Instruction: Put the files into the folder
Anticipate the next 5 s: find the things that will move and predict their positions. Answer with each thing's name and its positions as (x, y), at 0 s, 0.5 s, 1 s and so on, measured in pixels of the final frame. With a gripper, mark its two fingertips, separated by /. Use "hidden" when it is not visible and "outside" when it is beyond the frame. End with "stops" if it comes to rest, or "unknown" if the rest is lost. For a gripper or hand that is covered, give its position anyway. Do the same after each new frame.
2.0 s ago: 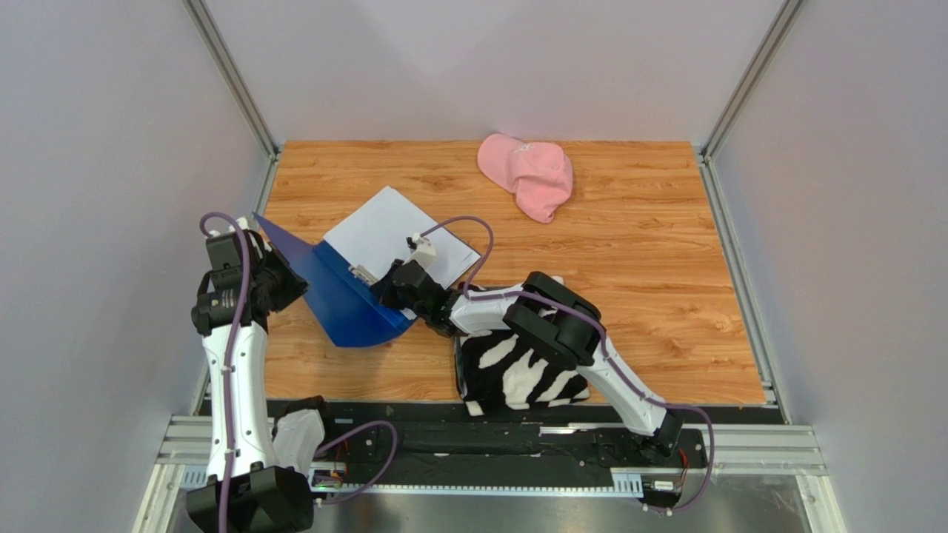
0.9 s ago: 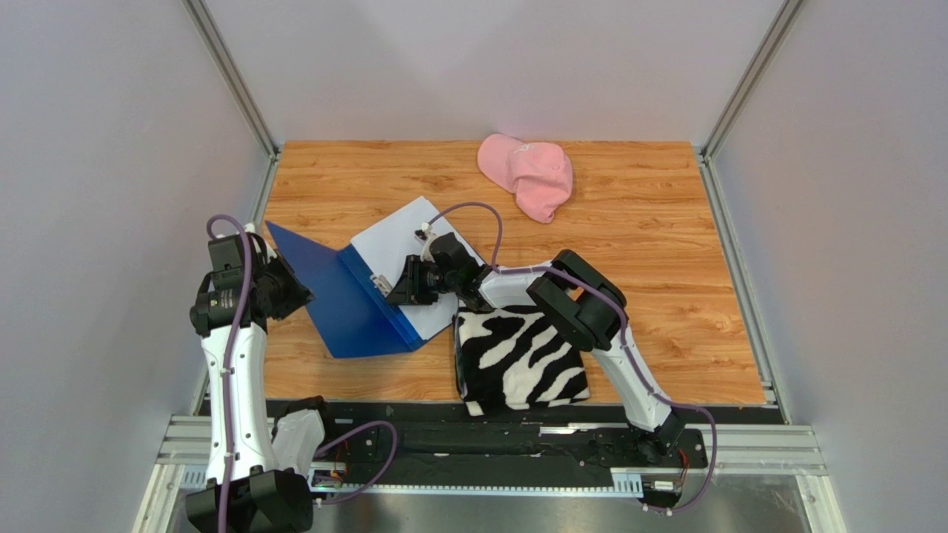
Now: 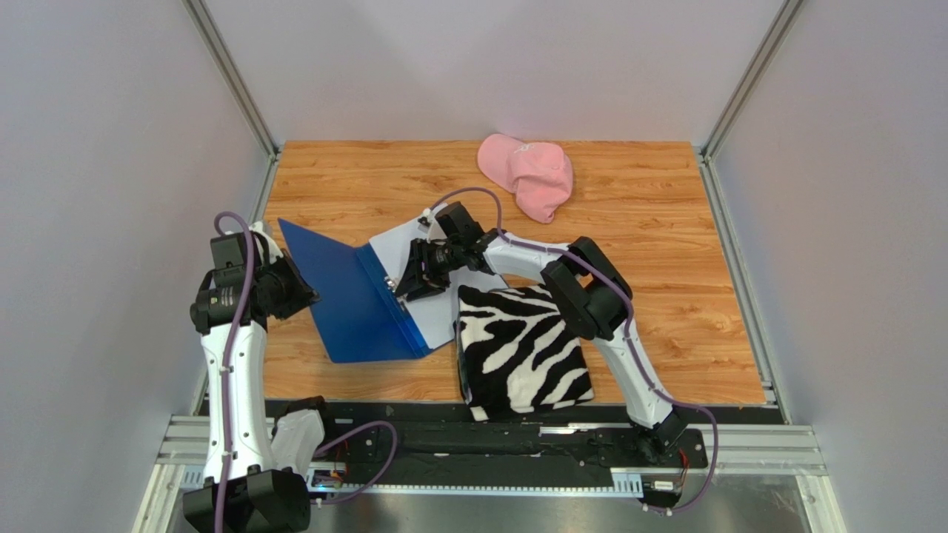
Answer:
white paper sheets: (440, 274) (434, 274) (433, 272) (430, 271) (429, 269) (425, 267) (427, 270) (431, 272) (431, 272) (423, 267) (420, 264)
robot's right gripper: (398, 293)/(409, 297) (393, 288)/(404, 294) (392, 281)/(399, 287) (393, 281)/(393, 281) (396, 304)/(396, 304) (398, 305)/(398, 305) (398, 309)/(398, 309) (398, 307)/(398, 307) (405, 310)/(405, 310) (394, 306)/(394, 306) (386, 307)/(386, 307)

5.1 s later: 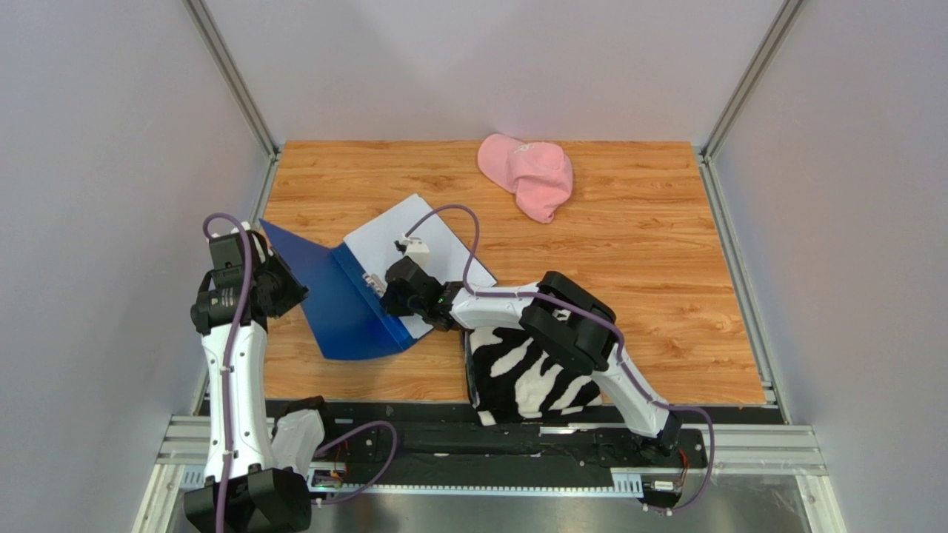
white paper sheets: (419, 264) (410, 253) (417, 260) (426, 265) (435, 269) stops
robot's right gripper: (388, 306)/(388, 306) (389, 302)/(389, 302) (389, 301)/(389, 301) (394, 304)/(397, 304) (396, 304)/(405, 304) (400, 286)/(411, 289) (398, 281)/(410, 286) (395, 272)/(402, 277) (394, 283)/(405, 291) (391, 286)/(401, 295) (387, 276)/(399, 285)

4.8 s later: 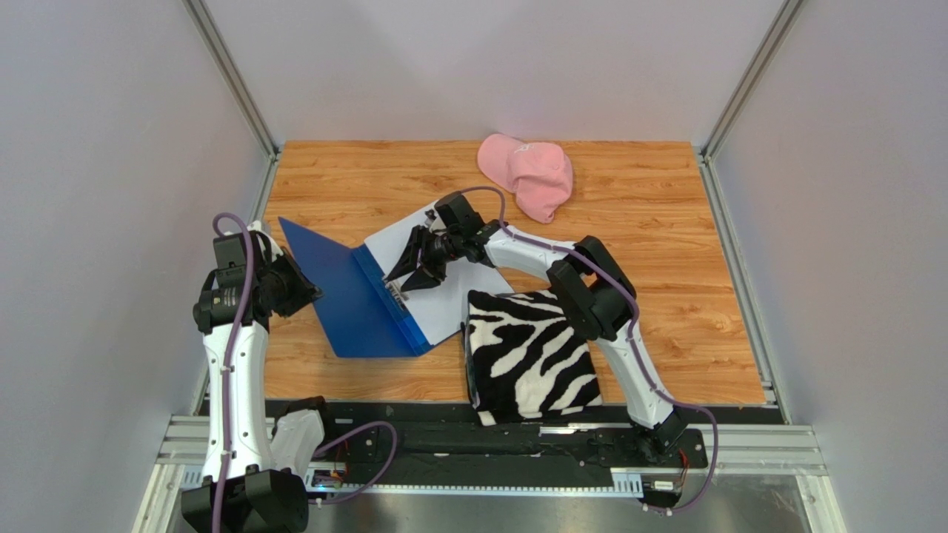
blue folder: (394, 284) (394, 284) (394, 284) (394, 284) (393, 287) (390, 287) (381, 281) (385, 278) (387, 276) (375, 274) (383, 277)
white paper sheets: (438, 271) (438, 271) (438, 271) (437, 271) (437, 274) (433, 274) (418, 268) (421, 264) (420, 262) (397, 260) (416, 263)
robot's left gripper: (319, 292)/(319, 292) (319, 292)/(319, 292) (319, 292)/(319, 292) (318, 292)/(318, 292) (315, 297)/(315, 297) (308, 298)/(308, 298) (309, 294)/(309, 294) (317, 286)/(317, 286) (324, 281)/(324, 281) stops
robot's right gripper: (389, 278)/(401, 288) (382, 274)/(392, 283) (381, 283)/(390, 290) (385, 286)/(385, 286) (404, 310)/(404, 310) (403, 314)/(403, 314) (390, 311)/(390, 311) (389, 307)/(389, 307) (396, 311)/(396, 311) (378, 316)/(378, 316) (391, 312)/(391, 312)

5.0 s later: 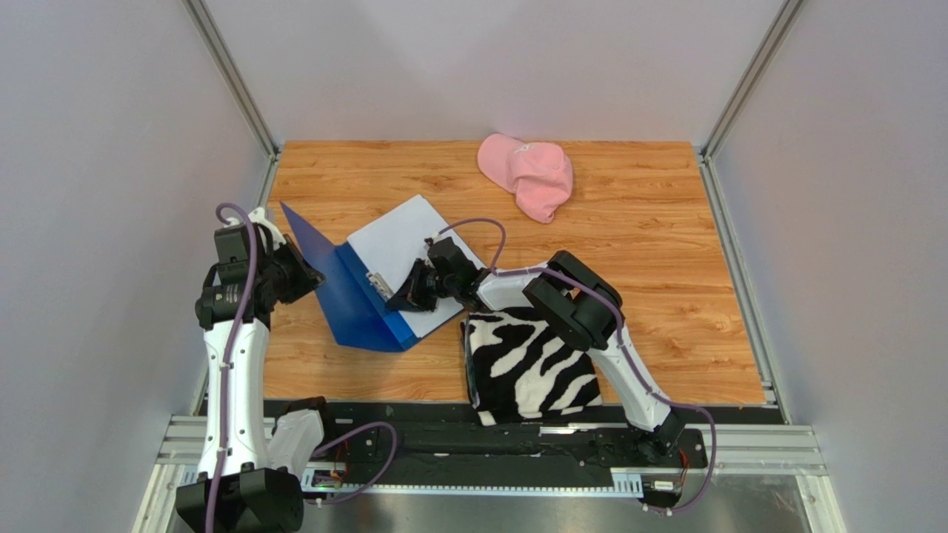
blue folder: (385, 277) (395, 283) (398, 284) (399, 282) (372, 254) (393, 237) (407, 231) (410, 240) (398, 240) (379, 241) (376, 242)
white paper sheets: (419, 264) (432, 272) (435, 274) (437, 274) (396, 255) (415, 240) (416, 238) hidden hidden hidden hidden
pink cap: (529, 173) (529, 173) (529, 173) (529, 173) (529, 173) (529, 173) (529, 173) (545, 169) stops
robot's left gripper: (323, 277)/(323, 277) (326, 281)/(326, 281) (328, 283)/(328, 283) (325, 281)/(325, 281) (302, 237)/(302, 237) (325, 195)/(325, 195) (400, 185)/(413, 180) (434, 225)/(450, 217) (396, 189)/(416, 180) (380, 217)/(385, 216) (398, 240)/(398, 240)
robot's right gripper: (394, 310)/(394, 310) (400, 314)/(403, 316) (402, 315)/(409, 319) (418, 311)/(433, 317) (468, 236)/(484, 242) (457, 228)/(472, 233) (452, 222)/(465, 230) (477, 216)/(487, 226) (442, 232)/(453, 240) (426, 238)/(440, 245) (457, 214)/(475, 220)

